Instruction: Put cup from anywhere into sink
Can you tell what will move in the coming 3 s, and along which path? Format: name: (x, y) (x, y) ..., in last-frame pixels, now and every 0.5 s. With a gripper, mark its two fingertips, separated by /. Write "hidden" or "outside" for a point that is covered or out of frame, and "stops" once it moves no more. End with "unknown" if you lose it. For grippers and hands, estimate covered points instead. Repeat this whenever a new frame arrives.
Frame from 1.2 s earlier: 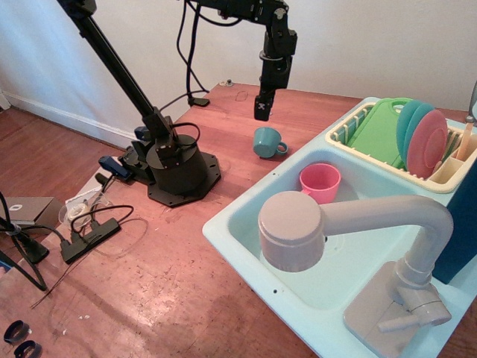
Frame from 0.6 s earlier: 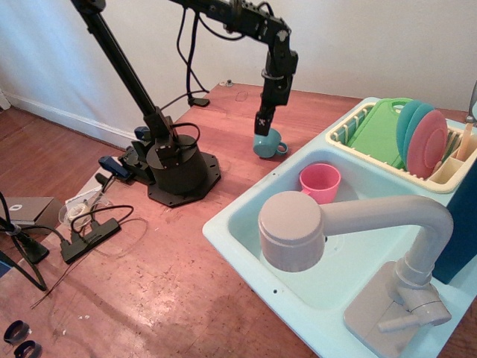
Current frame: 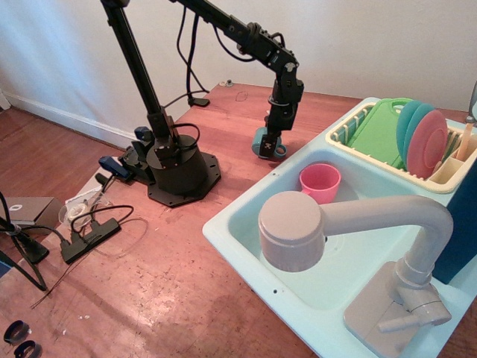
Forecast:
teal cup: (268, 142) (268, 144) (278, 115) (293, 111) (314, 142) (336, 181) (349, 204)
robot gripper: (265, 157)/(270, 138) (266, 159)/(270, 145) (277, 130)/(279, 119) (289, 129)/(291, 116) (309, 161)/(310, 147) (331, 202)/(331, 186) (344, 226)/(344, 209)

